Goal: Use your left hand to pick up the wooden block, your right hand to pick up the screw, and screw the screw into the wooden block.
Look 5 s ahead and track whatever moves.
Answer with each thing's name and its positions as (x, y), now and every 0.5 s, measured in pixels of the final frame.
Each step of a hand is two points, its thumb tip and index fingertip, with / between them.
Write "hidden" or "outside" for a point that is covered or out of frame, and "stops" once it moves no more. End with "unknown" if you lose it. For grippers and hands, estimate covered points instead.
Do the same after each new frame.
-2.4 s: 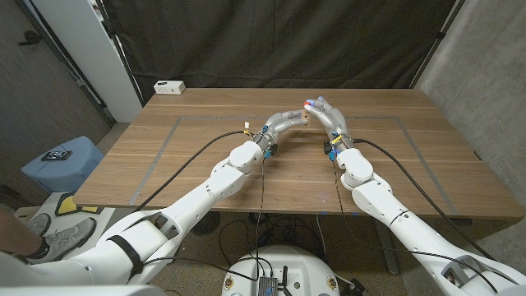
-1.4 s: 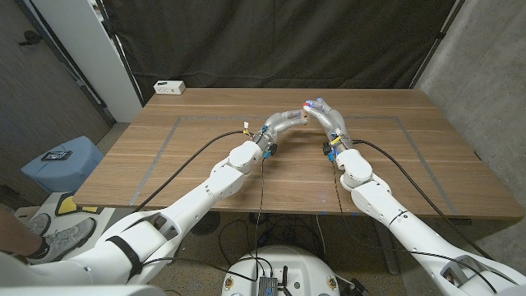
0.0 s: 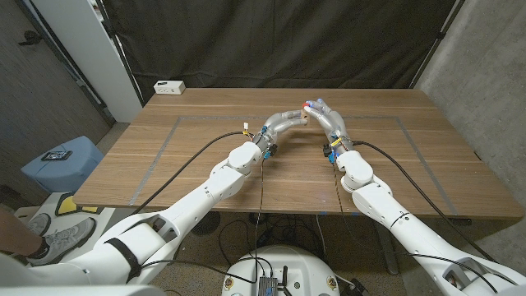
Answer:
right robot hand: (305, 108)/(308, 102) (305, 108)/(308, 102) (305, 109)/(307, 103) (305, 109)/(307, 103) (306, 109)/(308, 101) (306, 108)/(309, 100) (307, 106)/(309, 97) (307, 104)/(310, 93) (307, 102)/(310, 90) (305, 100)/(308, 87) (304, 100)/(305, 86)

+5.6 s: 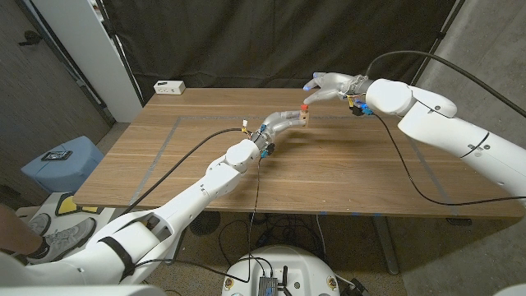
wooden block with holes: (304, 118) (306, 119) (307, 120) (310, 119) (312, 119) stops
red screw: (304, 109) (306, 109) (307, 110) (310, 109) (312, 109) (313, 109) stops
left robot hand: (304, 123)/(302, 114) (305, 124)/(304, 115) (307, 124)/(306, 115) (309, 123)/(308, 115) (311, 123)/(311, 115) stops
right robot hand: (305, 102)/(305, 89) (307, 104)/(306, 90) (309, 107)/(307, 93) (312, 109)/(310, 95) (315, 111)/(312, 98) (317, 111)/(314, 100) (317, 111)/(314, 102) (317, 111)/(315, 103) stops

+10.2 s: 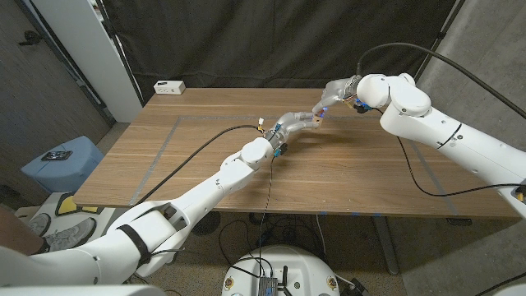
right robot hand: (313, 111)/(323, 114) (310, 109)/(324, 114) (309, 108)/(323, 111) (309, 106)/(322, 107) (310, 106)/(320, 103) (313, 109)/(316, 100) (318, 113)/(317, 103) (319, 114)/(317, 104) (320, 114)/(317, 105) (322, 114)/(319, 107) (323, 115)/(321, 108)

